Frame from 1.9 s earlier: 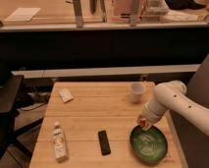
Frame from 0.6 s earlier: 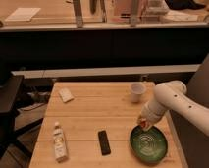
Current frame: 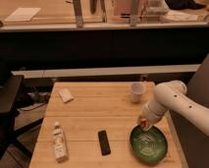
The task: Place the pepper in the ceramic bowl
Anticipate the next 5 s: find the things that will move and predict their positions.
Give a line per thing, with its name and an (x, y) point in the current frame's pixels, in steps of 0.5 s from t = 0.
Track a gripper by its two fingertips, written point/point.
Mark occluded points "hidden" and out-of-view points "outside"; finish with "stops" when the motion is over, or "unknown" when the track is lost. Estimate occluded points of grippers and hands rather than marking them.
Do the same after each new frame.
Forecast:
robot's right gripper: (141, 127)/(138, 124) (141, 127)/(139, 124) (141, 127)/(139, 124) (142, 128)/(138, 124) (143, 128)/(138, 124) (143, 129)/(137, 123) stops

